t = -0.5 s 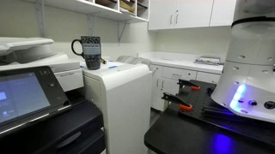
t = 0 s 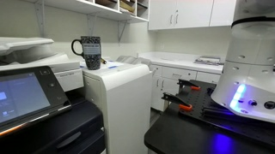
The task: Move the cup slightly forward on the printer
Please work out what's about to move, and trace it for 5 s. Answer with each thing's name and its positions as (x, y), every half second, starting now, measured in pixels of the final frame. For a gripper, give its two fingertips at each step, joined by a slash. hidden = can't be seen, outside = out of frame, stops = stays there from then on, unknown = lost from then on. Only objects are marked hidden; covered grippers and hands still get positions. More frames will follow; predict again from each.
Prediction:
black speckled mug: (90, 52) (90, 52) (90, 52) (90, 52) (90, 52) (90, 52) (90, 51) (89, 47) (88, 46) (89, 48) (90, 50)
gripper: outside (133, 12)/(119, 6) (116, 26)/(97, 22) (111, 34)/(92, 32) (105, 45)/(96, 44) (101, 46)/(99, 46) (102, 45)/(100, 45) (100, 40)/(98, 40) (98, 43)/(96, 43) (97, 43)/(94, 43) (100, 37)/(88, 37)

